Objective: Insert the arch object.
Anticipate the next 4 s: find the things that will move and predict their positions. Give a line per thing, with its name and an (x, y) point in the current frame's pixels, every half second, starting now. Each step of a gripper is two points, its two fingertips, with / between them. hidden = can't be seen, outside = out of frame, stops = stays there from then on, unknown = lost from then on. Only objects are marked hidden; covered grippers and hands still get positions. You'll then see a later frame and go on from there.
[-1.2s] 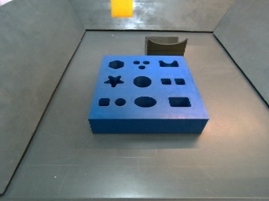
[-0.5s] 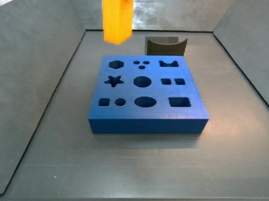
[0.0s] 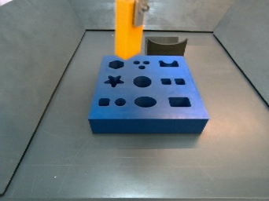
orange arch block: (129, 27) (138, 24) (148, 22) (161, 21) (170, 30) (173, 40) (172, 45) (172, 48) (174, 53)
robot gripper: (138, 25)/(126, 21) (145, 22)/(137, 18) (152, 19)/(147, 15) (162, 18)/(161, 14) (171, 29)/(169, 24) (174, 40)/(173, 35) (173, 45)/(171, 40) (174, 48)/(172, 44) (176, 54)/(174, 49)

